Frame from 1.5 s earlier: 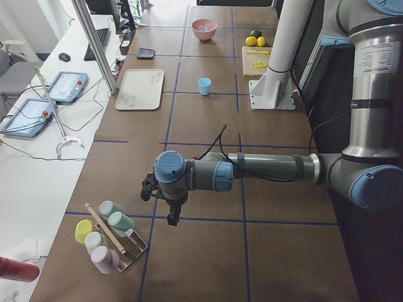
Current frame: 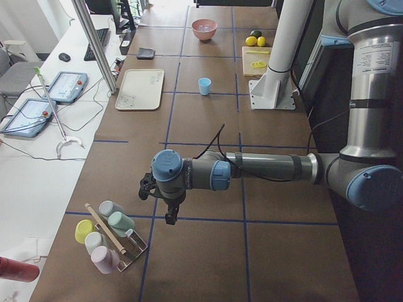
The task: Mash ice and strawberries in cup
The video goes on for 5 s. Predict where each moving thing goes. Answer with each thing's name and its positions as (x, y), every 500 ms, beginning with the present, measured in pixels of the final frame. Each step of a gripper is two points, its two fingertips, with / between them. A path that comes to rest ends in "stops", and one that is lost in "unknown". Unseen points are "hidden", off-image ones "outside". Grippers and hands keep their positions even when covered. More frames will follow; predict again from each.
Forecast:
robot's right gripper: (199, 7)/(196, 3) (195, 17)/(194, 13) (198, 24)/(197, 20) (201, 27)/(200, 22) (202, 28)/(200, 23) (202, 28)/(201, 24) (203, 28)/(202, 26) (202, 27)/(202, 26) (198, 21)/(197, 20) (194, 28)/(193, 27) (200, 53)/(200, 52)

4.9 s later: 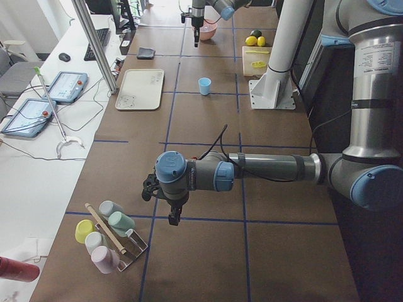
robot's right gripper: (197, 47)/(197, 46) (207, 69)/(207, 67) (210, 79)/(211, 77) (209, 80)/(210, 78) (208, 81)/(210, 73) (203, 66)/(204, 58) (199, 43)/(198, 35) (201, 32)/(199, 25) (206, 28)/(203, 22) (207, 29)/(204, 24) (208, 29)/(205, 24)

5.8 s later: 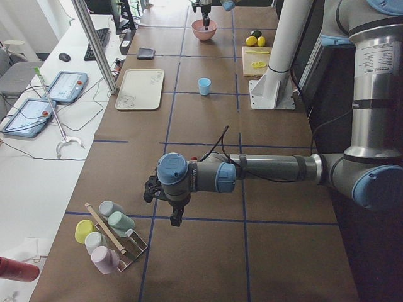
robot's right gripper: (208, 30)/(206, 25) (208, 30)/(206, 26) (208, 30)/(206, 27) (208, 30)/(207, 29) (206, 25)/(206, 24) (197, 23)/(197, 21) (197, 46)/(197, 44) (200, 70)/(201, 68) (205, 79)/(205, 77) (205, 81)/(206, 76) (203, 75)/(203, 66)

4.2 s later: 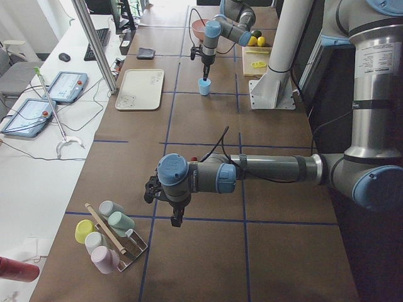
robot's right gripper: (205, 80)/(205, 77) (205, 81)/(206, 74) (201, 66)/(201, 57) (198, 34)/(195, 27) (205, 23)/(201, 17) (207, 27)/(204, 21) (207, 27)/(206, 22) (209, 27)/(208, 22) (209, 29)/(209, 24) (209, 27)/(209, 26) (206, 23)/(206, 22)

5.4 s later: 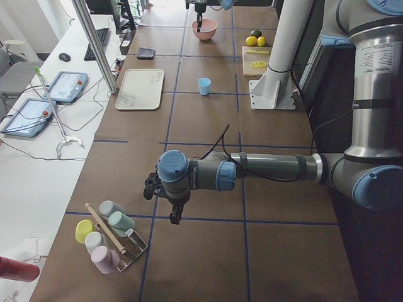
robot's left gripper: (179, 219)/(184, 197) (179, 219)/(185, 196) (179, 219)/(185, 196) (179, 219)/(185, 197) (179, 220)/(185, 197) (180, 220)/(185, 197) (178, 219)/(184, 196) (173, 214)/(180, 192) (166, 206)/(174, 184) (163, 199)/(171, 178) (172, 179)/(176, 161)
robot's right gripper: (199, 31)/(199, 30) (199, 47)/(199, 46) (203, 72)/(203, 70) (206, 83)/(206, 81) (206, 83)/(206, 80) (206, 82)/(207, 75) (198, 71)/(199, 62) (187, 47)/(187, 40) (188, 23)/(185, 16) (199, 6)/(195, 0) outside

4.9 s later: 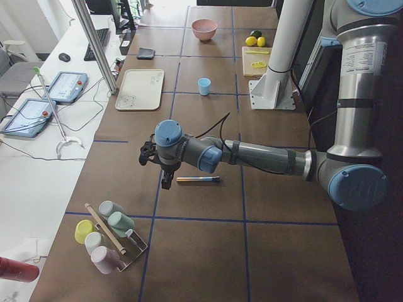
robot's left gripper: (169, 187)/(175, 167) (183, 164)/(185, 147) (189, 161)/(190, 146) (191, 163)/(192, 149) (193, 165)/(194, 151) (194, 162)/(194, 157) (194, 157)/(194, 153) (191, 133)/(191, 129) (189, 105)/(189, 101) (191, 84)/(190, 81) (199, 80)/(198, 77)

